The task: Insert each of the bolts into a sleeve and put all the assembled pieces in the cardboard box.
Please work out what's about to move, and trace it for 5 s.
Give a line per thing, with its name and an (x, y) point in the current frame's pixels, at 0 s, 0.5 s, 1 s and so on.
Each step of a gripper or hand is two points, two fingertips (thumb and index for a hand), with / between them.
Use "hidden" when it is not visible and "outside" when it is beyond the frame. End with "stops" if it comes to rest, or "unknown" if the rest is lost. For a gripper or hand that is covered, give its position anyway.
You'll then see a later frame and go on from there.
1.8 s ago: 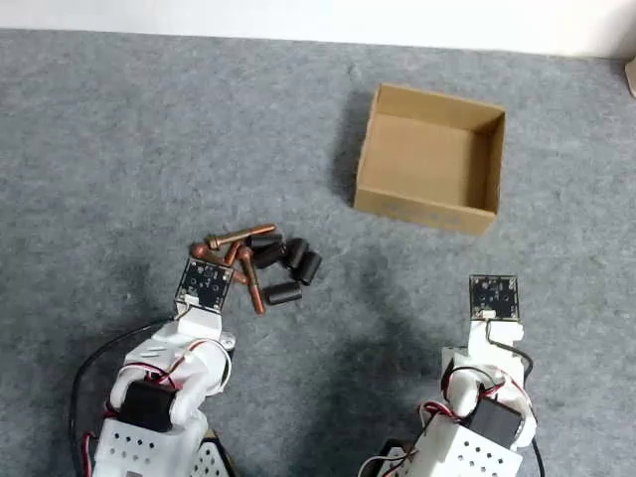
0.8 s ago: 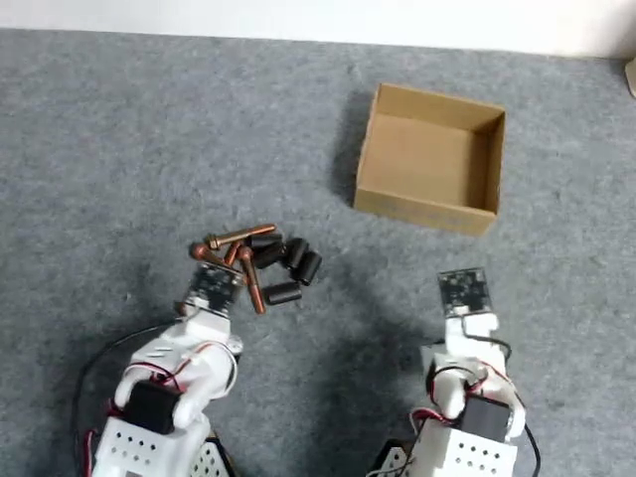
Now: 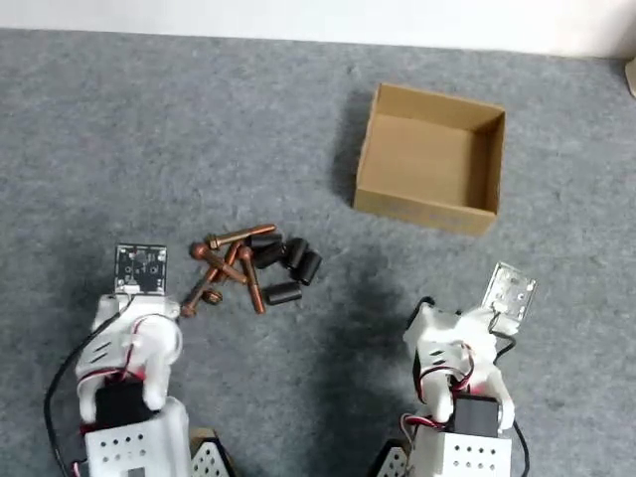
left gripper: (150, 319)/(157, 319) (137, 303)/(145, 303) (149, 283)/(162, 282) (158, 267)/(174, 264) (154, 268)/(170, 265) (150, 269)/(167, 265) stops
right gripper: (424, 299)/(432, 300) (424, 299)/(432, 300) (446, 297)/(454, 297) (452, 293)/(461, 294) (389, 280)/(405, 286) (326, 268)/(349, 278) (301, 263)/(328, 276) stops

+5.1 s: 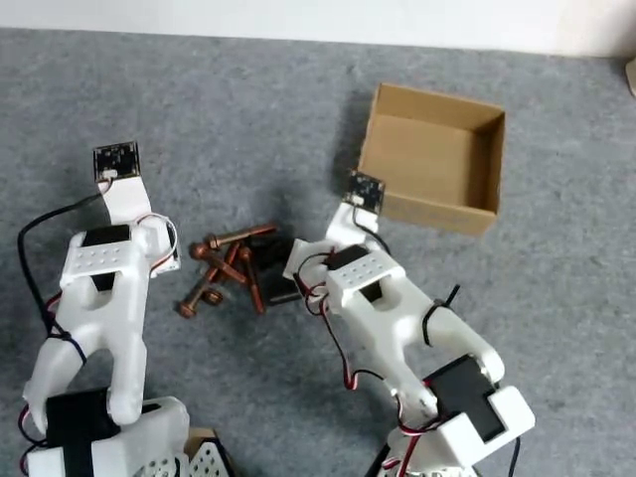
copper bolt: (219, 263) (219, 263) (219, 263) (219, 263) (219, 263) (219, 263) (219, 263) (219, 263) (212, 269) (207, 276) (209, 280)
copper bolt: (201, 289) (201, 289) (201, 289) (201, 289) (201, 289) (201, 289) (201, 289) (201, 289) (194, 298) (186, 307) (185, 307)
left gripper: (148, 269)/(165, 265) (148, 269)/(165, 265) (148, 269)/(165, 265) (148, 269)/(165, 265) (148, 269)/(165, 265) (158, 268)/(177, 260) (174, 267)/(197, 251) (185, 272)/(211, 250) (187, 279)/(210, 260) (190, 278)/(209, 265) (197, 275)/(214, 268)
right gripper: (299, 266)/(326, 277) (301, 270)/(331, 273) (299, 274)/(330, 270) (301, 280)/(324, 281) (311, 281)/(330, 282) (336, 284)/(354, 283) (365, 290)/(384, 290) (383, 294)/(401, 294) stops

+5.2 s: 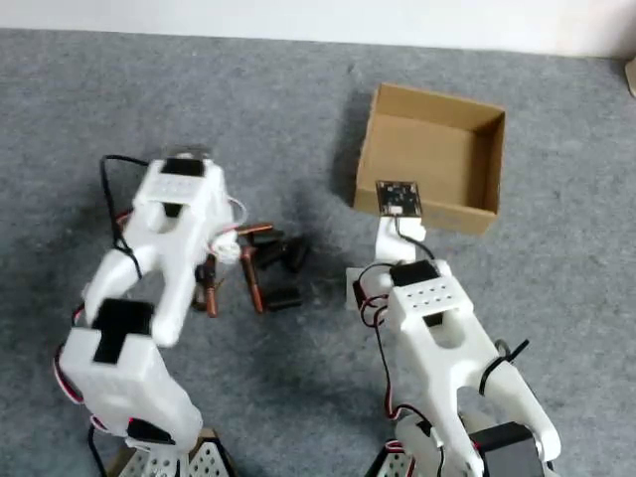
black sleeve: hidden (356, 262) (315, 264) (311, 231) hidden (312, 233) hidden hidden hidden hidden (332, 219)
copper bolt: (210, 282) hidden (259, 129) (289, 169) (311, 186) (310, 187) (312, 187) (313, 188) (316, 190) (322, 194) (329, 199)
left gripper: (200, 274)/(216, 269) (229, 221)/(241, 221) (253, 134)/(266, 135) (283, 173)/(298, 172) (305, 190)/(319, 191) (303, 190)/(318, 191) (305, 190)/(320, 192) (307, 191)/(321, 192) (310, 193)/(324, 195) (317, 197)/(330, 199) (323, 201)/(336, 203)
right gripper: (382, 293)/(400, 293) (350, 265)/(368, 260) (306, 271)/(326, 265) (302, 238)/(321, 228) (301, 243)/(319, 234) (303, 238)/(321, 228) (304, 239)/(322, 228) (305, 239)/(323, 229) (307, 238)/(326, 228) (314, 233)/(332, 223) (320, 228)/(338, 218)

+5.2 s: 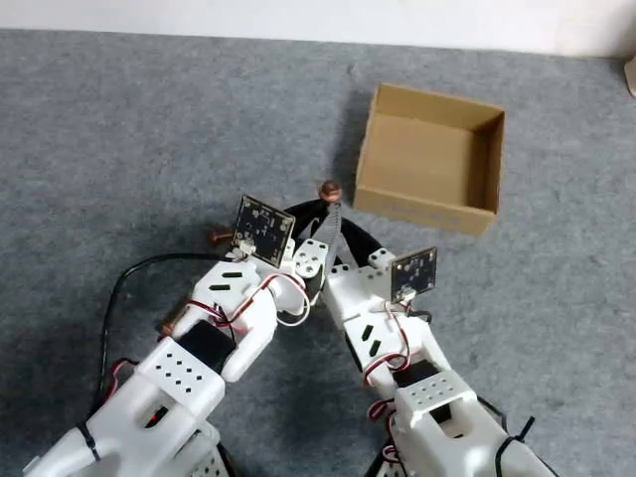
black sleeve: (332, 219) (334, 219) (343, 222) (343, 222) hidden hidden hidden hidden (424, 157) hidden hidden
copper bolt: (331, 201) (333, 204) (344, 216) (344, 216) hidden hidden hidden (417, 169) (421, 168) hidden hidden
left gripper: (325, 203)/(338, 205) (323, 203)/(345, 209) (314, 200)/(373, 224) (304, 196)/(352, 211) (264, 204)/(305, 205) (223, 211)/(258, 199) (191, 217)/(221, 195) stops
right gripper: (322, 227)/(341, 217) (324, 226)/(343, 217) (331, 226)/(354, 218) (337, 220)/(360, 212) (370, 195)/(392, 190) (403, 169)/(424, 168) (427, 151)/(449, 153) (417, 160)/(449, 163) (414, 137)/(451, 140) (353, 98)/(399, 91) (289, 59)/(373, 118)
human hand: outside outside outside outside outside outside (542, 473)/(593, 455) (569, 475)/(585, 466) outside outside outside

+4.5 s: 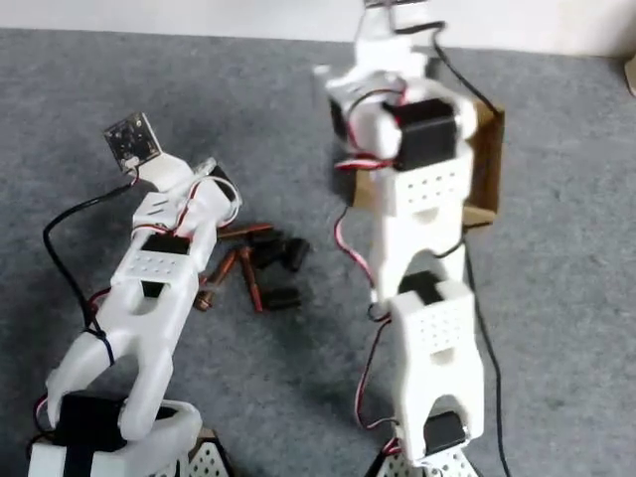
left gripper: (192, 218)/(222, 196) (191, 218)/(221, 196) (181, 212)/(212, 191) (171, 206)/(204, 186) (159, 199)/(193, 182) (142, 193)/(176, 182) (135, 193)/(168, 181) stops
right gripper: (353, 98)/(399, 91) (289, 59)/(373, 118) (295, 146)/(364, 169) (301, 234)/(356, 220) (301, 299)/(342, 253) (285, 282)/(311, 223) (286, 306)/(299, 247) (283, 309)/(295, 257) (280, 312)/(290, 268) (281, 309)/(290, 275) (282, 307)/(290, 282)

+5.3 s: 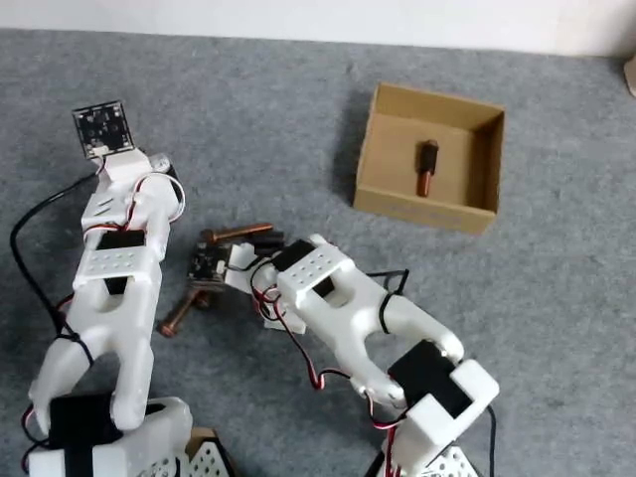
black sleeve: (265, 241) (265, 241) (265, 241) (265, 241) (265, 241) (265, 241) (265, 241) (265, 241) (266, 242) (267, 248) (267, 253)
copper bolt: (237, 233) (237, 233) (237, 233) (237, 233) (237, 233) (237, 233) (237, 233) (237, 233) (237, 230) (236, 220) (236, 212)
left gripper: (135, 193)/(168, 181) (135, 193)/(168, 181) (152, 190)/(185, 182) (179, 185)/(214, 183) (207, 235)/(232, 214) (219, 247)/(236, 222) (224, 247)/(234, 223) (224, 246)/(231, 224) (225, 239)/(229, 225) (226, 223)/(235, 212) (228, 211)/(240, 202)
right gripper: (282, 305)/(290, 286) (314, 281)/(327, 266) (348, 282)/(365, 268) (364, 289)/(383, 275) stops

